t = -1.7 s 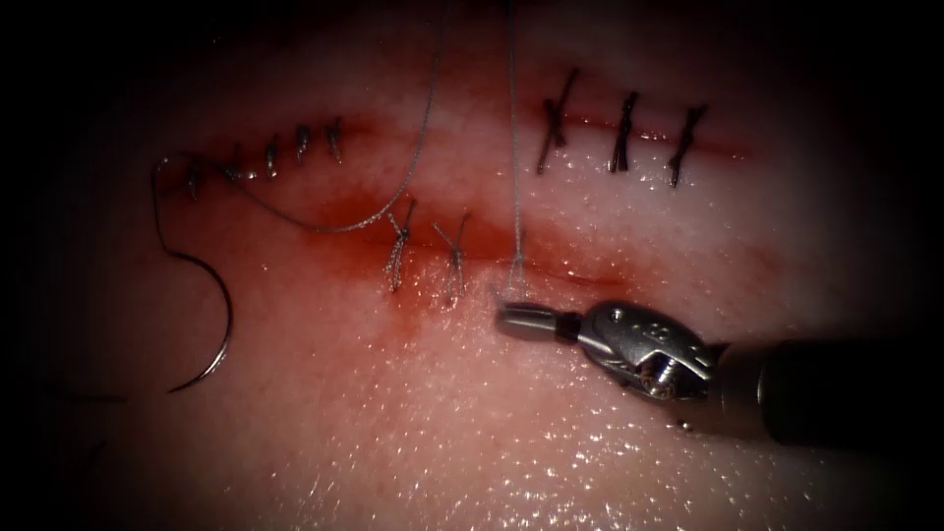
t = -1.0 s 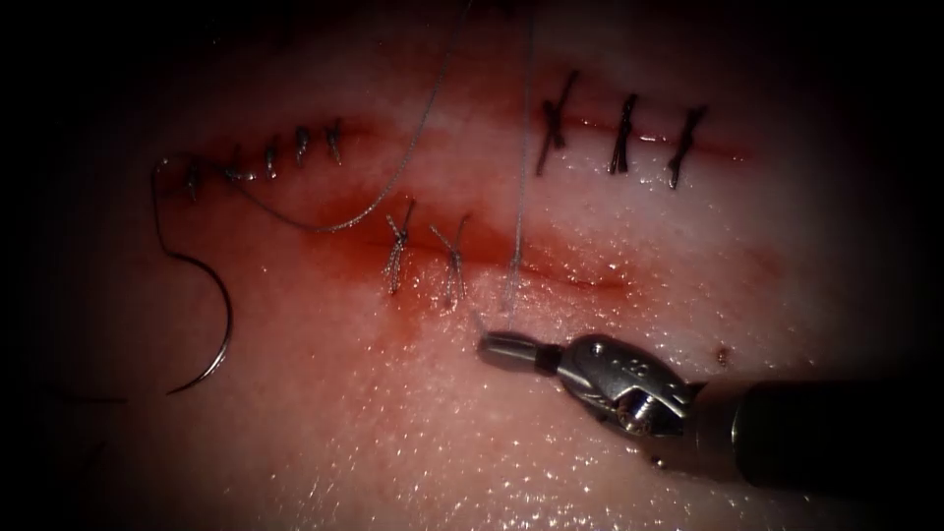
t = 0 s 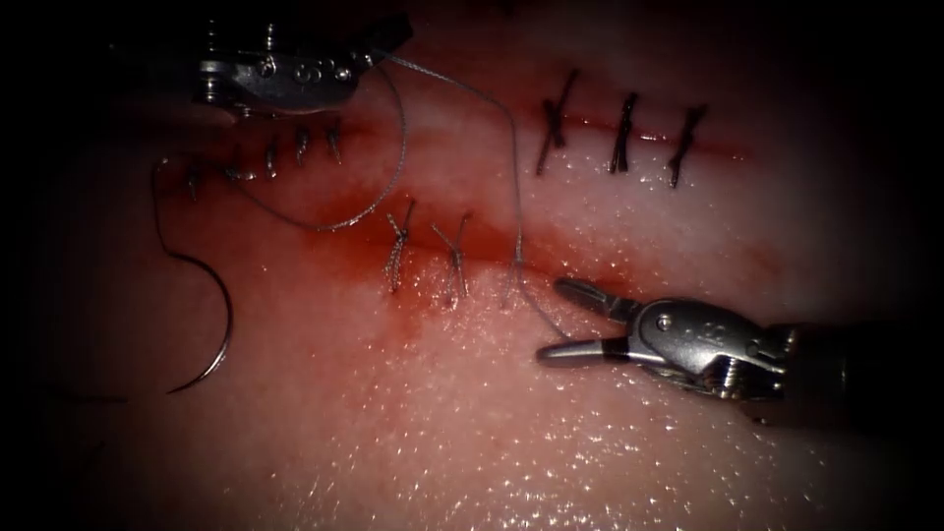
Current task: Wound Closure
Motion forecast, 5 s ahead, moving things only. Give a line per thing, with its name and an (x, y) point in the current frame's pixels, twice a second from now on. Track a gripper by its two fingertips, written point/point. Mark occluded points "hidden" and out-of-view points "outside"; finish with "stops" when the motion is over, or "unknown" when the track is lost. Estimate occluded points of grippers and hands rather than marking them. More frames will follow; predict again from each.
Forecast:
long gray suture thread: (386, 177) (384, 182) (384, 184) (385, 184) (386, 184) (401, 180) (347, 347) (443, 283) (443, 283) (441, 285) (432, 296)
short gray thread piece: (540, 314) (545, 322) (546, 324) (544, 322) (542, 321) (527, 317) (527, 317) (533, 320) (533, 320) (532, 322) (528, 330)
left gripper: (404, 16)/(411, 31) (404, 20)/(414, 38) (410, 25)/(421, 44) (421, 28)/(431, 49) (431, 32)/(441, 54) (445, 58)/(456, 80) (395, 322)/(407, 344) (333, 468)/(361, 529) (299, 359)/(320, 461) (493, 213)/(500, 252) (515, 259)/(515, 310)
right gripper: (555, 283)/(537, 355) (621, 184)/(600, 254) (606, 154)/(585, 222) (536, 169)/(518, 237) (466, 184)/(452, 251) (432, 211)/(431, 221) (574, 150)/(555, 220) (593, 149)/(574, 217) (594, 143)/(575, 211) (587, 142)/(567, 213) (584, 146)/(565, 217)

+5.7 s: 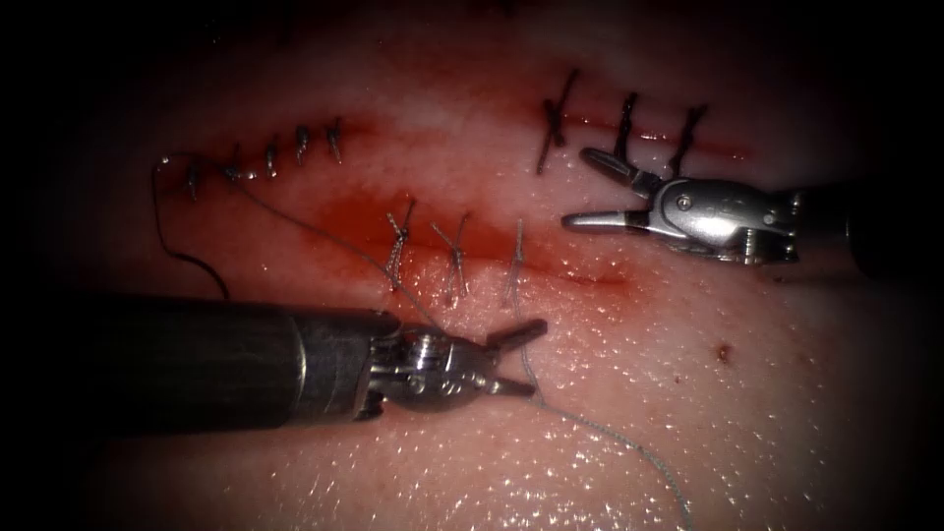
short gray thread piece: (524, 342) (529, 333) (529, 327) (523, 313) (518, 306) (522, 311) (477, 362) (397, 442) (336, 501) stops
left gripper: (546, 324)/(535, 391) (546, 326)/(533, 393) (550, 330)/(546, 366) (537, 316)/(540, 332) (528, 305)/(531, 321) (531, 306)/(536, 324) (482, 362)/(489, 379) (396, 454)/(403, 467) (329, 520)/(337, 529) (294, 500)/(307, 529) (191, 438)/(217, 512)
right gripper: (581, 152)/(562, 223) (578, 155)/(560, 224) (572, 168)/(555, 237) (560, 201)/(547, 275) (516, 243)/(510, 318) (470, 251)/(468, 325) (477, 238)/(475, 314) (513, 226)/(506, 305) (541, 219)/(530, 301) (542, 228)/(531, 309) (541, 232)/(530, 312)

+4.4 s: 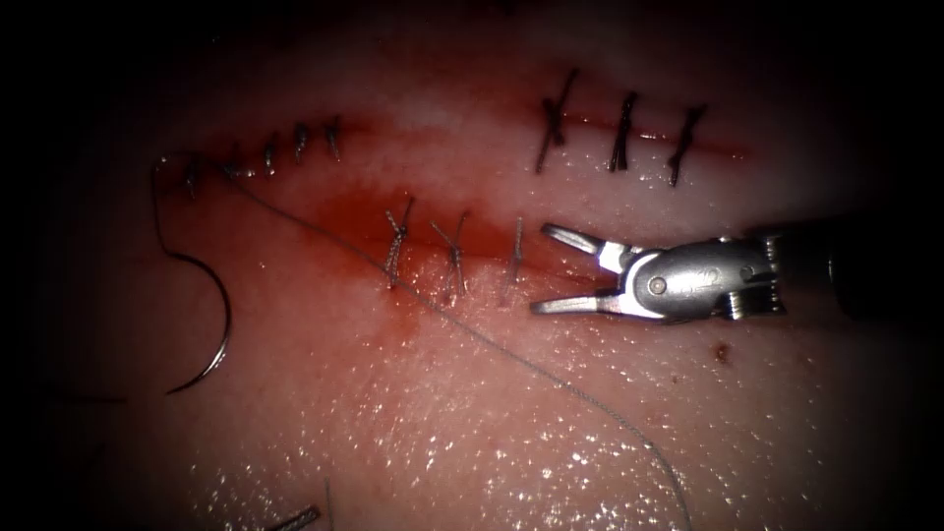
curved suture needle: (221, 314) (221, 314) (221, 314) (217, 312) (219, 303) (290, 320) (422, 337) (528, 277) (542, 270) (545, 279) (568, 275)
long gray suture thread: (425, 302) (425, 302) (425, 302) (424, 301) (421, 298) (414, 292) (420, 273) (457, 236) (465, 231) (467, 235) (477, 236)
left gripper: (317, 512)/(327, 529) (202, 453)/(223, 528) (147, 378)/(196, 449) (166, 356)/(203, 402) (206, 360)/(214, 375) (264, 395)/(275, 415) (380, 428)/(394, 452) (486, 363)/(502, 383) (500, 349)/(516, 364) (505, 355)/(519, 369) (482, 340)/(523, 393)
right gripper: (543, 227)/(531, 308) (541, 232)/(531, 311) (538, 234)/(526, 314) (527, 241)/(516, 320) (534, 245)/(524, 325) (553, 242)/(544, 323) (587, 240)/(575, 321) (650, 260)/(631, 337) (625, 223)/(580, 292) (568, 209)/(532, 253) (555, 203)/(536, 225)

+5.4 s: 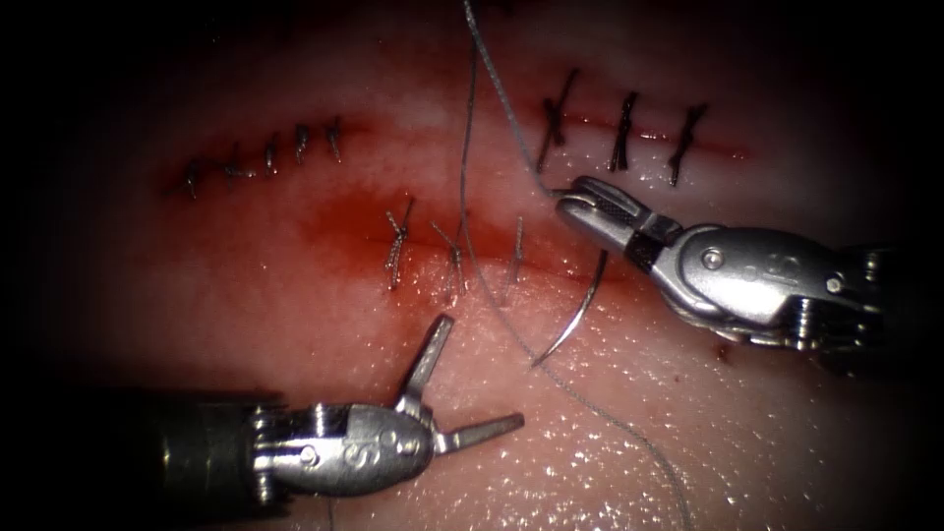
curved suture needle: (593, 267) (577, 299) (578, 317) (573, 321) (563, 305) (563, 304) (563, 303) (561, 300) (572, 292) (605, 246) (599, 221)
long gray suture thread: (487, 236) (479, 248) (478, 260) (476, 267) (479, 277) (479, 295) (479, 313) (478, 323) (482, 319) (487, 294) (487, 286)
left gripper: (447, 317)/(522, 420) (538, 288)/(583, 401) (558, 264)/(592, 356) (596, 317)/(593, 370) (588, 317)/(588, 336) (588, 307)/(588, 324) (587, 297)/(587, 313) (585, 291)/(585, 306) (569, 291)/(576, 324) (521, 259)/(554, 368) (531, 283)/(563, 364)
right gripper: (575, 181)/(559, 205) (549, 217)/(543, 248) (549, 231)/(546, 260) (543, 233)/(541, 265) (538, 231)/(532, 270) (537, 214)/(532, 277) (536, 196)/(531, 285) (536, 197)/(529, 285) (547, 223)/(534, 255) (587, 185)/(579, 212) (582, 164)/(575, 186)

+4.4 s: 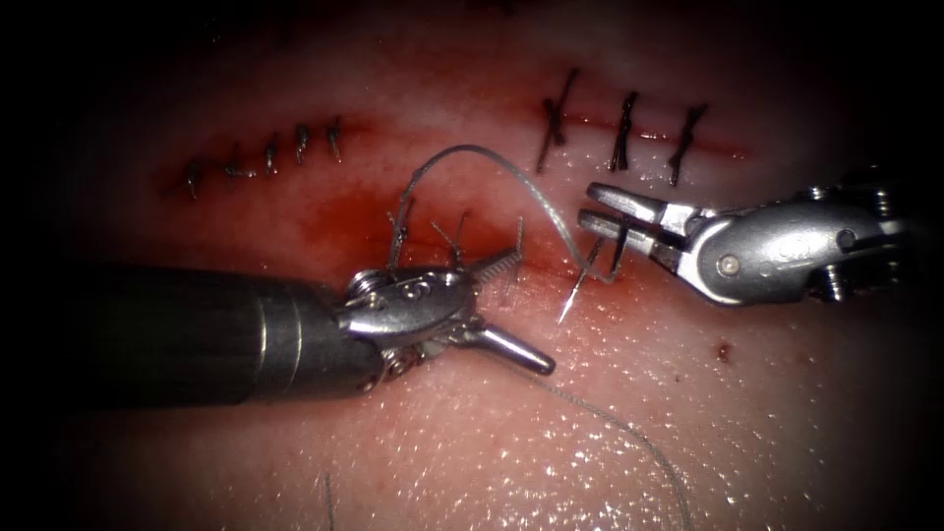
curved suture needle: (606, 251) (600, 226) (594, 201) (590, 199) (584, 204) (571, 232) (554, 259) (566, 246) (574, 238) (569, 245) (568, 248)
long gray suture thread: (487, 295) (487, 288) (487, 280) (484, 283) (482, 288) (476, 304) (474, 317) (485, 297) (493, 276) (487, 256) (486, 248)
left gripper: (519, 254)/(552, 369) (529, 278)/(561, 365) (538, 302)/(571, 361) (549, 320)/(581, 382) (550, 322)/(581, 383) (549, 320)/(582, 382) (554, 316)/(585, 375) (566, 323)/(587, 379) (573, 330)/(586, 383) (566, 335)/(576, 385) (560, 337)/(570, 386)
right gripper: (588, 189)/(580, 217) (583, 168)/(576, 191) (578, 148)/(572, 165) (574, 145)/(568, 164) (569, 149)/(563, 168) (555, 181)/(550, 201) (538, 208)/(534, 229) (547, 189)/(542, 210) (553, 174)/(548, 196) (550, 181)/(546, 199) (550, 184)/(546, 202)

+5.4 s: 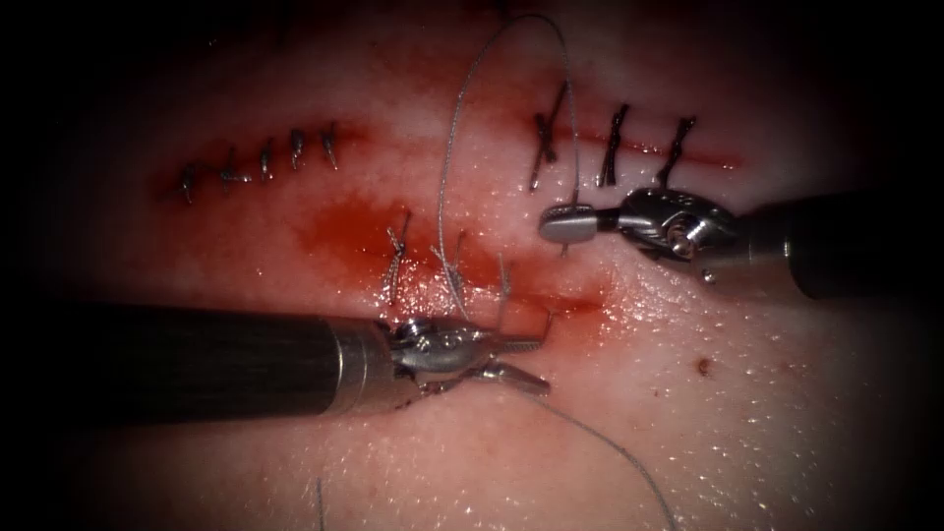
curved suture needle: (563, 268) (555, 295) (555, 288) (556, 280) (558, 280) (561, 284) (565, 284) (568, 280) (568, 282) (568, 298) (577, 340)
long gray suture thread: (484, 251) (475, 277) (475, 272) (475, 267) (474, 268) (473, 271) (472, 272) (471, 271) (468, 270) (469, 272) (484, 303)
left gripper: (543, 342)/(549, 389) (537, 342)/(541, 388) (536, 343)/(540, 389) (534, 345)/(539, 390) (534, 340)/(536, 388) (534, 331)/(532, 383) (542, 321)/(538, 373) (563, 316)/(562, 364) (577, 318)/(576, 358) (578, 328)/(578, 347) (593, 384)/(590, 402)
right gripper: (544, 214)/(540, 230) (535, 230)/(540, 274) (542, 216)/(542, 248) (548, 202)/(544, 221) (578, 197)/(575, 218) (624, 199)/(626, 229) (647, 204)/(650, 239) (635, 211)/(637, 245) (627, 217)/(628, 249) (622, 228)/(622, 256) (625, 238)/(627, 270)

